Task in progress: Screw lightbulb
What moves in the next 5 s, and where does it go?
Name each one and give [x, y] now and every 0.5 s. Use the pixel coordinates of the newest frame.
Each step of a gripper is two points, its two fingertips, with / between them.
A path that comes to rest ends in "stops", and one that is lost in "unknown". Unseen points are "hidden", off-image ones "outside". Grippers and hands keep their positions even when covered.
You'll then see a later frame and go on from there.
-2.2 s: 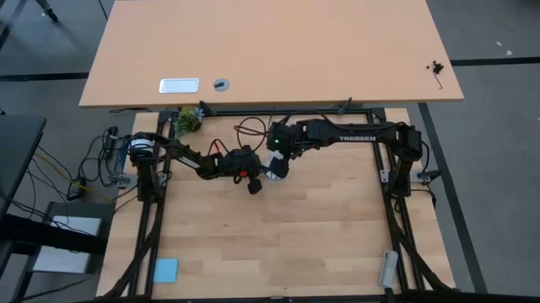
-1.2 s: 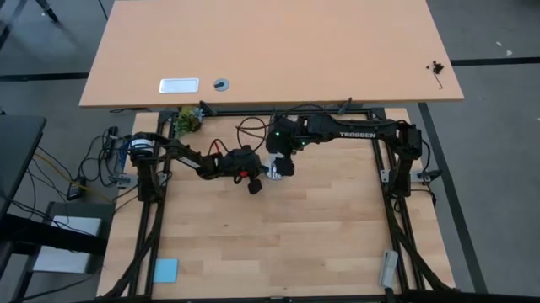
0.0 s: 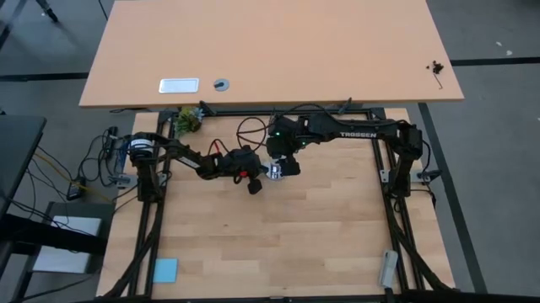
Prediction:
robot's left gripper: [267, 169]/[267, 169] [267, 169]/[267, 169] [267, 169]/[267, 169] [267, 169]/[267, 169] [267, 169]/[267, 169] [267, 169]/[267, 169] [267, 169]/[267, 169] [267, 169]/[267, 169] [270, 172]/[270, 172] [278, 178]/[278, 178] [278, 178]/[278, 178]
robot's right gripper: [276, 164]/[273, 150] [272, 162]/[277, 151] [273, 162]/[272, 146] [275, 164]/[273, 150] [275, 161]/[275, 148] [270, 158]/[274, 145] [272, 157]/[272, 142] [278, 158]/[278, 140] [278, 161]/[277, 143] [286, 167]/[284, 150] [287, 168]/[285, 153]

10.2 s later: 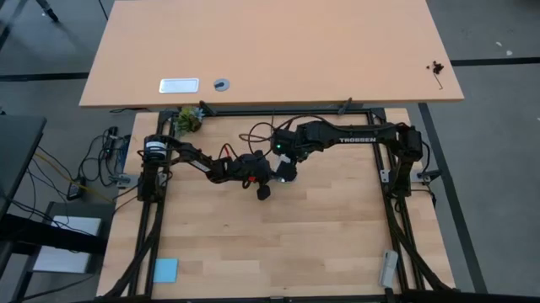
robot's right gripper: [284, 168]/[291, 154] [284, 167]/[282, 149] [284, 169]/[282, 154] [281, 165]/[287, 151] [283, 148]/[287, 131] [294, 139]/[294, 139] [296, 144]/[296, 144] [295, 168]/[295, 168] [295, 174]/[295, 173] stops

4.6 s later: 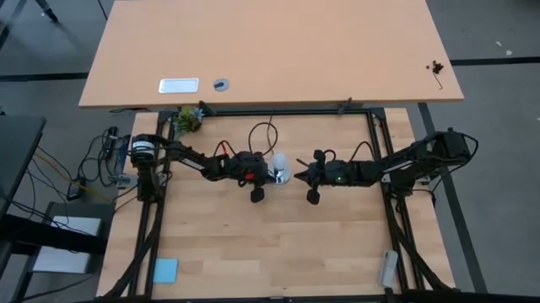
robot's left gripper: [276, 180]/[276, 180] [277, 178]/[277, 178] [277, 177]/[277, 177] [275, 184]/[275, 184] [274, 181]/[274, 181] [273, 179]/[273, 179] [263, 176]/[263, 176] [267, 173]/[267, 173] [269, 171]/[269, 172] stops
robot's right gripper: [294, 176]/[294, 176] [293, 177]/[293, 177] [293, 180]/[293, 179] [294, 182]/[294, 181] [294, 179]/[294, 179] [297, 179]/[297, 179] [302, 181]/[302, 181] [299, 172]/[299, 171] [291, 159]/[293, 153] [282, 156]/[288, 144] [278, 157]/[284, 145]

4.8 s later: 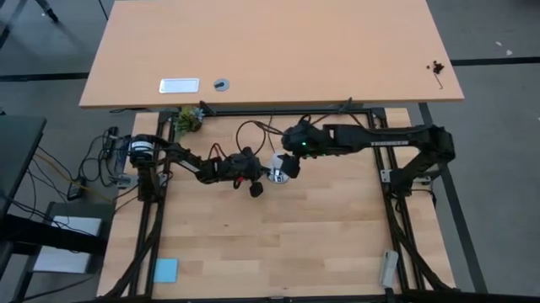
robot's right gripper: [277, 156]/[283, 144] [276, 160]/[283, 146] [277, 166]/[284, 151] [282, 168]/[281, 154] [277, 160]/[282, 142] [275, 163]/[286, 149] [282, 166]/[284, 152] [283, 168]/[285, 148] [275, 163]/[284, 145] stops

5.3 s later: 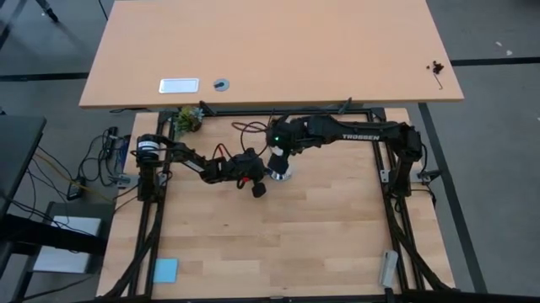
robot's right gripper: [272, 159]/[281, 143] [277, 162]/[284, 148] [283, 162]/[277, 147] [281, 162]/[284, 143] [275, 161]/[285, 146] [280, 160]/[281, 147] [278, 161]/[277, 143] [275, 161]/[285, 147] [281, 163]/[281, 148] [278, 164]/[274, 147] [275, 160]/[284, 145]

